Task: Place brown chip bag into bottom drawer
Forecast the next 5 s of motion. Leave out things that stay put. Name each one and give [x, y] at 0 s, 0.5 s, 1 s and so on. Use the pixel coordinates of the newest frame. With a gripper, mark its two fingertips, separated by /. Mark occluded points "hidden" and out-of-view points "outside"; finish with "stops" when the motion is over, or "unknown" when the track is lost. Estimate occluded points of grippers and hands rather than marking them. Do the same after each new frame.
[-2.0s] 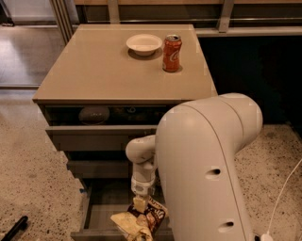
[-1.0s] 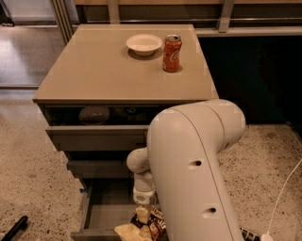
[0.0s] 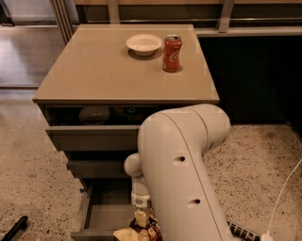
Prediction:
brown chip bag: [143, 232] [143, 233] [145, 233] [146, 233] [147, 231] [147, 230] [145, 227] [144, 223] [144, 217] stops
robot gripper: [142, 226]/[149, 220] [143, 228]/[150, 221] [145, 229]/[151, 223] [146, 229]/[152, 222] [146, 227]/[152, 220] [146, 226]/[152, 219] [145, 223]/[151, 216] [144, 219]/[150, 212] [143, 213]/[150, 207] stops

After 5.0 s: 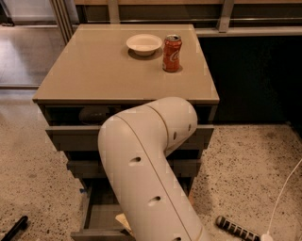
brown chip bag: [144, 215] [143, 211] [142, 207] [139, 203] [138, 206] [143, 206] [147, 206] hidden hidden hidden hidden
robot gripper: [143, 211]/[150, 205] [142, 207]/[148, 201] [141, 203]/[147, 197] [138, 199]/[145, 193] [138, 203]/[144, 197] [143, 203]/[149, 196] [146, 203]/[152, 196] [146, 206]/[152, 199] [146, 209]/[152, 202] [149, 210]/[155, 203] [150, 211]/[156, 204]

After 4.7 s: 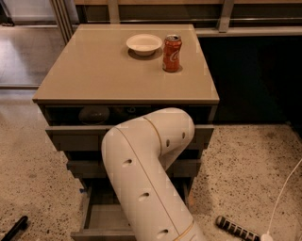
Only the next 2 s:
robot gripper: [151, 210]/[157, 203] [150, 211]/[156, 205] [149, 212]/[155, 206] [146, 215]/[158, 203] [142, 220]/[161, 200]

